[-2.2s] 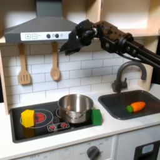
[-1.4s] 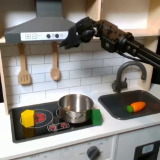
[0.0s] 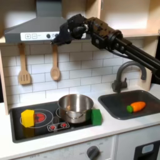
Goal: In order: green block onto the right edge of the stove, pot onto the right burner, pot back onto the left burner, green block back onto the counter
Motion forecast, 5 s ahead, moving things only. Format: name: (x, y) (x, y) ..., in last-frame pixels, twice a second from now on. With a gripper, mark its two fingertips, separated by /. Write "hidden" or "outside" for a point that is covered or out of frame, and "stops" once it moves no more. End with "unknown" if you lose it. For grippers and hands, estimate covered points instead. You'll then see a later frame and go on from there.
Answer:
gripper: (57, 40)/(57, 40) (56, 39)/(56, 39) (57, 42)/(57, 42) (65, 49)/(65, 49) (70, 60)/(70, 60) (74, 72)/(74, 72) (79, 84)/(79, 84) (85, 98)/(85, 98) (84, 100)/(86, 100) (80, 100)/(91, 99) (78, 98)/(90, 97)

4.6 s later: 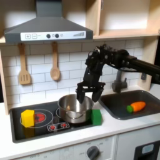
steel pot: (76, 108) (76, 108) (76, 108) (76, 108) (76, 108) (76, 108) (76, 108) (74, 109) (72, 110) (67, 110) (63, 109)
gripper: (79, 101)/(91, 99) (77, 98)/(89, 97) (71, 99)/(83, 97) (70, 101)/(82, 99) (71, 106)/(82, 104) (71, 107)/(83, 105) (70, 111)/(81, 108) (63, 110)/(75, 107) (58, 111)/(70, 107) (50, 110)/(62, 107) (46, 109)/(58, 106)

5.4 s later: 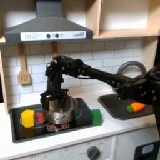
gripper: (45, 109)/(57, 105) (48, 108)/(60, 104) (58, 103)/(70, 100) (67, 100)/(80, 98) (80, 100)/(93, 98) (82, 103)/(96, 102) (82, 105)/(96, 104) (89, 105)/(103, 105) (91, 106)/(105, 105) (88, 109)/(102, 109) (87, 111)/(101, 110)

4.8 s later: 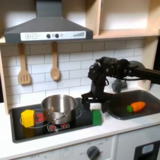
green block: (96, 117) (96, 117) (96, 117) (96, 117) (96, 117) (96, 117) (96, 118) (95, 116) (94, 114) (98, 113) (102, 112)
gripper: (87, 111)/(101, 110) (87, 112)/(100, 111) (88, 114)/(101, 112) (89, 115)/(102, 114) (90, 116)/(103, 114) (89, 116)/(102, 115) (91, 117)/(98, 116) (91, 116)/(97, 115) (89, 114)/(95, 113) (92, 111)/(98, 110) (98, 111)/(104, 110)

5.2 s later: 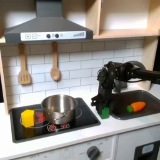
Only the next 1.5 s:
gripper: (99, 111)/(105, 110) (96, 111)/(108, 109) (95, 106)/(106, 104) (92, 102)/(104, 99)

